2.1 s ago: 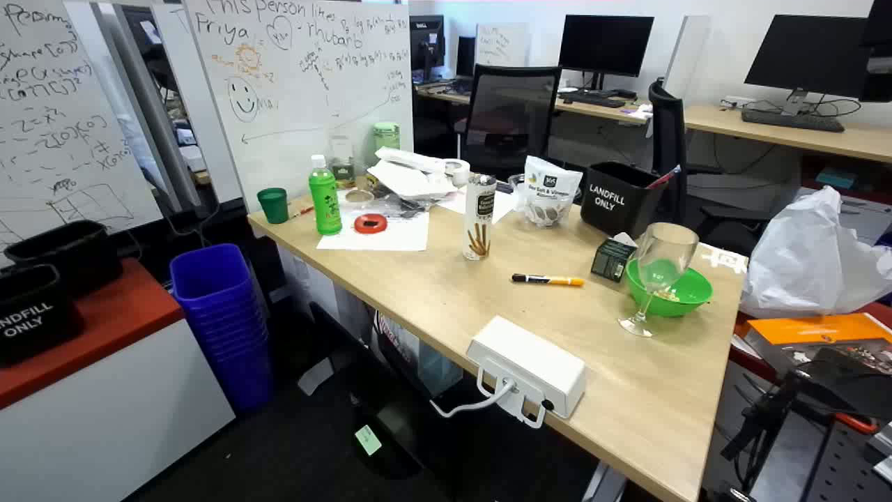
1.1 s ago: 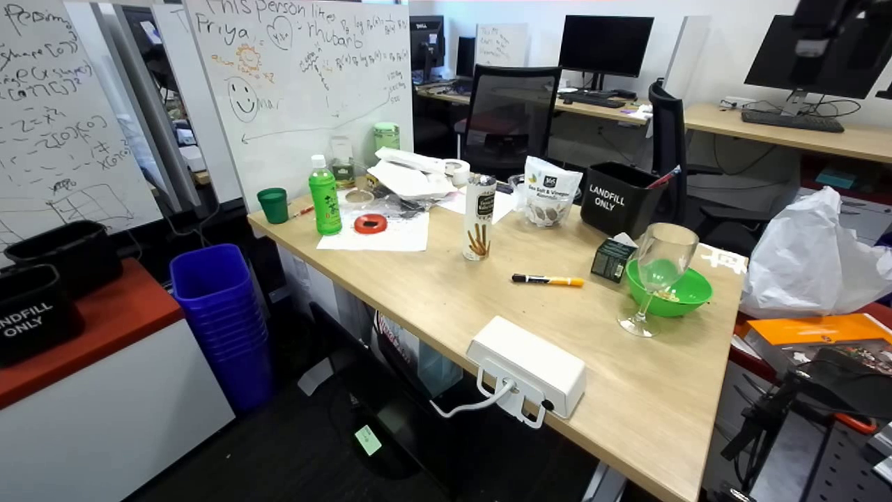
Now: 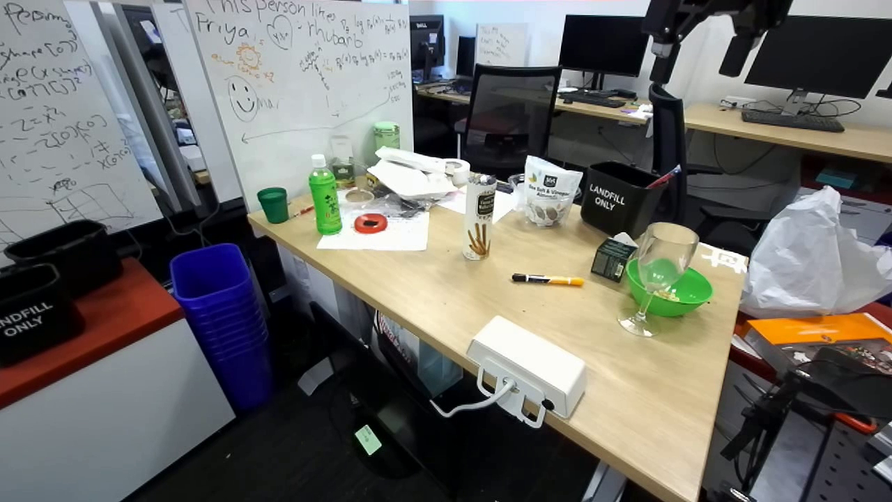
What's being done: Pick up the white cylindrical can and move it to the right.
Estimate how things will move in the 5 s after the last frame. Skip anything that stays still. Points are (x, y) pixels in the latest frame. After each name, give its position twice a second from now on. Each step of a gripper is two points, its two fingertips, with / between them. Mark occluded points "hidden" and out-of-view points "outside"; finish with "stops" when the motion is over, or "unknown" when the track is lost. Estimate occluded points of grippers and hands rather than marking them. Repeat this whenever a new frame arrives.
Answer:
gripper: (723, 72)/(661, 79) (702, 76)/(634, 80) (613, 111)/(550, 105) (575, 119)/(520, 110) (575, 118)/(521, 108) (556, 134)/(508, 122) (534, 158)/(498, 143) (530, 170)/(497, 156) (526, 182)/(494, 167) (520, 189)/(489, 175) (515, 198)/(485, 185)

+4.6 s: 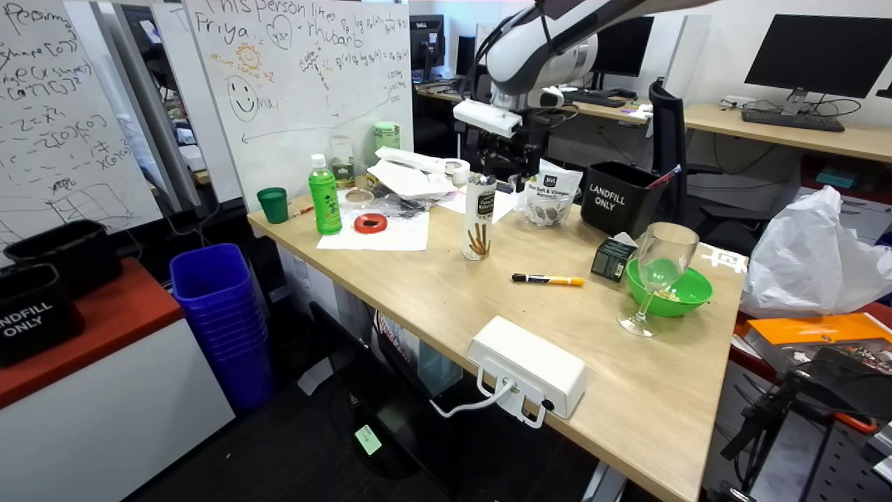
white cylindrical can: (478, 218) (478, 218) (478, 218) (479, 218) (481, 216) (482, 211) (488, 180) (526, 188) (563, 200) (573, 211) (608, 246)
gripper: (519, 190)/(489, 175) (515, 201)/(485, 187) (514, 202)/(485, 190) (502, 197)/(489, 190) (498, 194)/(497, 193) (497, 189)/(496, 188) (504, 149)/(503, 149) (556, 142)/(555, 142) (588, 158)/(586, 158) (594, 169)/(592, 169) (638, 199)/(636, 199)

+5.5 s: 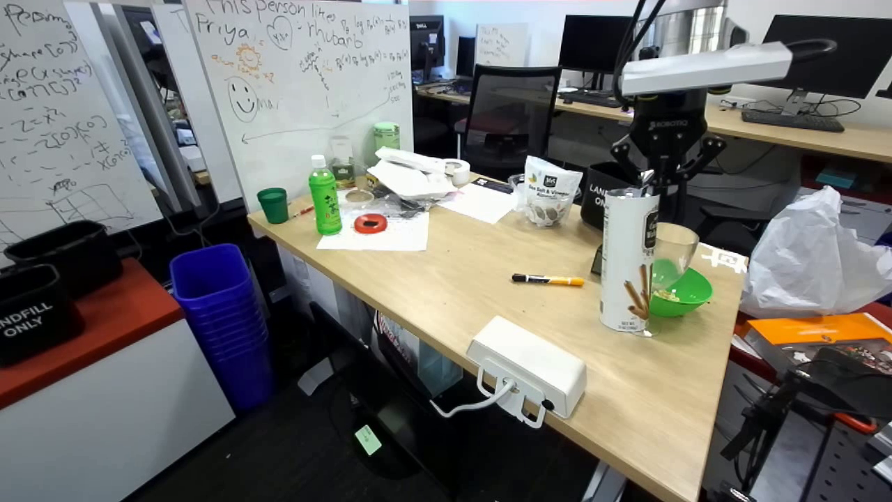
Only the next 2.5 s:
white cylindrical can: (629, 261) (643, 296) (639, 332) (633, 349) (629, 344) (626, 340)
gripper: (657, 209)/(655, 209) (667, 239)/(664, 239) (667, 299)/(665, 299) (665, 307)/(656, 307) (683, 292)/(638, 292) (713, 270)/(648, 274)

